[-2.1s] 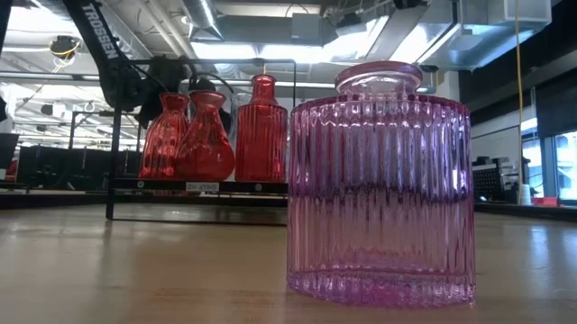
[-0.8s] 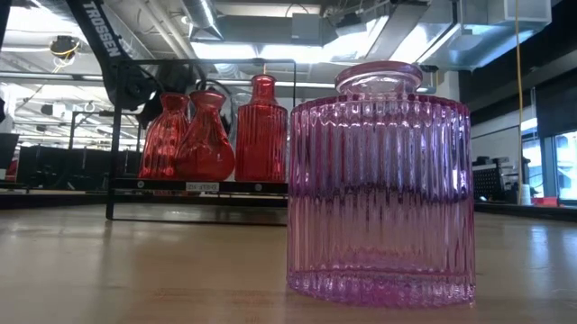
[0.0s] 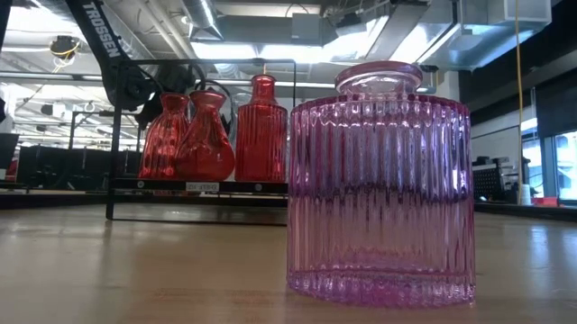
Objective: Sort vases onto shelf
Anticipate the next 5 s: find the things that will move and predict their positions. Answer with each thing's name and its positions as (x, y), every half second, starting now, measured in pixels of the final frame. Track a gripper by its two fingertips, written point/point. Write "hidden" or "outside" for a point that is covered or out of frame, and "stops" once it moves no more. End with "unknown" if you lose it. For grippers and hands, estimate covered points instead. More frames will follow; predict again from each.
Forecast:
robot's left gripper: (246, 143)/(248, 140) (247, 141)/(249, 138) (246, 140)/(249, 136) (246, 138)/(250, 133) (247, 132)/(251, 125) (236, 125)/(238, 122) (224, 157)/(224, 157) (232, 162)/(232, 162) (232, 156)/(232, 156) (224, 159)/(224, 159) (235, 165)/(235, 165)

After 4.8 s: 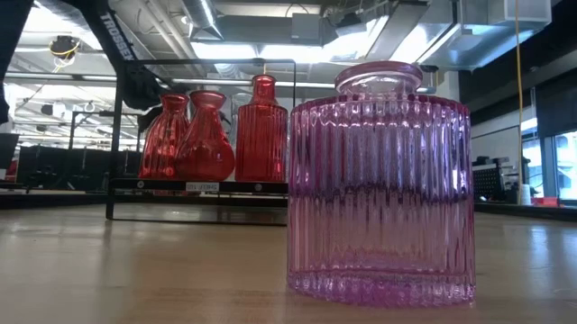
black metal shelf: (202, 142) (202, 142) (202, 142) (202, 142) (202, 142) (202, 142) (202, 142) (202, 142) (202, 142) (205, 142) (215, 142)
red bulb-shaped vase: (206, 139) (206, 139) (206, 139) (206, 139) (206, 139) (206, 139) (206, 139) (206, 139) (206, 139) (208, 139) (219, 139)
red ribbed bottle vase: (261, 131) (261, 131) (261, 131) (261, 131) (261, 131) (261, 131) (261, 131) (261, 131) (261, 131) (264, 131) (275, 131)
robot's left gripper: (233, 166)/(233, 166) (230, 171)/(230, 171) (231, 166)/(231, 166) (232, 165)/(232, 165) (238, 160)/(238, 160) (227, 151)/(227, 151) (150, 130)/(150, 130) (78, 148)/(78, 148) (95, 153)/(95, 153) (115, 147)/(115, 147) (124, 137)/(124, 137)

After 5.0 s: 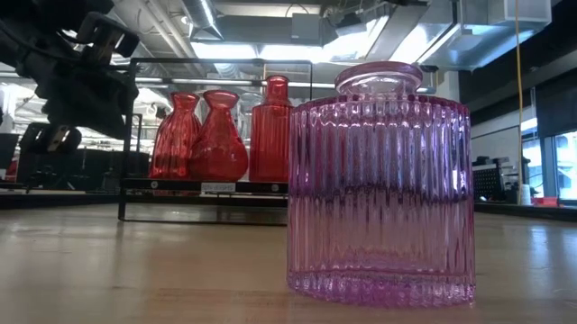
purple ribbed glass vase: (380, 187) (380, 187) (380, 187) (380, 187) (380, 187) (307, 187) (173, 185) (87, 183) stops
robot's left gripper: (124, 137)/(124, 137) (130, 128)/(130, 128) (23, 74)/(23, 74) outside outside outside outside outside outside (161, 94)/(72, 37) (164, 81)/(67, 16)
robot's right gripper: outside outside outside outside (475, 118)/(482, 138) (461, 189)/(462, 189) (205, 114)/(205, 114) (176, 95)/(176, 95) (306, 15)/(306, 16) outside outside

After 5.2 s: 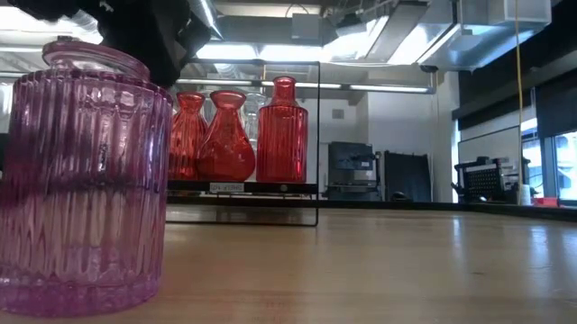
purple ribbed glass vase: (84, 183) (99, 183) (117, 176) (121, 121) (91, 40) (207, 6) hidden (197, 36) (202, 88) (204, 112) hidden
robot's left gripper: (166, 87)/(70, 28) (171, 133)/(73, 86) (167, 136)/(116, 112) (173, 109)/(151, 84) (135, 16)/outside outside outside (198, 11)/(205, 1) (204, 89)/(209, 83) (220, 132)/(225, 127) (217, 138)/(225, 135)
robot's right gripper: outside outside outside outside (460, 13)/(460, 13) outside outside (408, 30)/(408, 30) (365, 28)/(365, 28) stops

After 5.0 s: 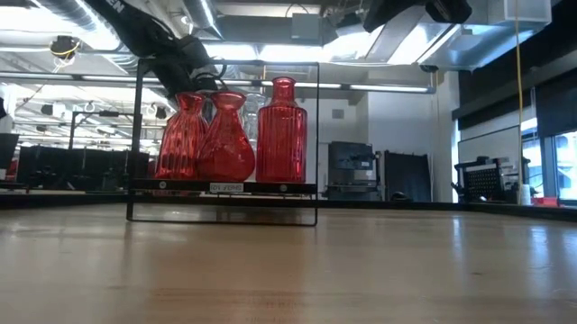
robot's left gripper: (217, 138)/(225, 135) (228, 135)/(236, 133) (216, 153)/(226, 151) (220, 149)/(231, 146) (222, 148)/(234, 144) (221, 132)/(231, 128) (212, 132)/(213, 132) (215, 144)/(215, 144) (219, 144)/(219, 144) (223, 151)/(223, 151) (222, 148)/(222, 148)

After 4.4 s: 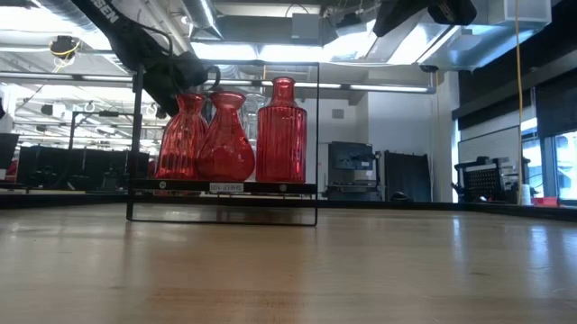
robot's left gripper: (223, 151)/(223, 151) (221, 151)/(221, 151) (231, 104)/(231, 104) (213, 14)/(213, 14) outside (157, 35)/(157, 35) (152, 95)/(152, 95) (150, 121)/(150, 121) stops
robot's right gripper: (374, 32)/(374, 32) (375, 32)/(375, 32) outside outside outside (438, 30)/(438, 30) (413, 119)/(413, 119) (456, 209)/(456, 209) stops

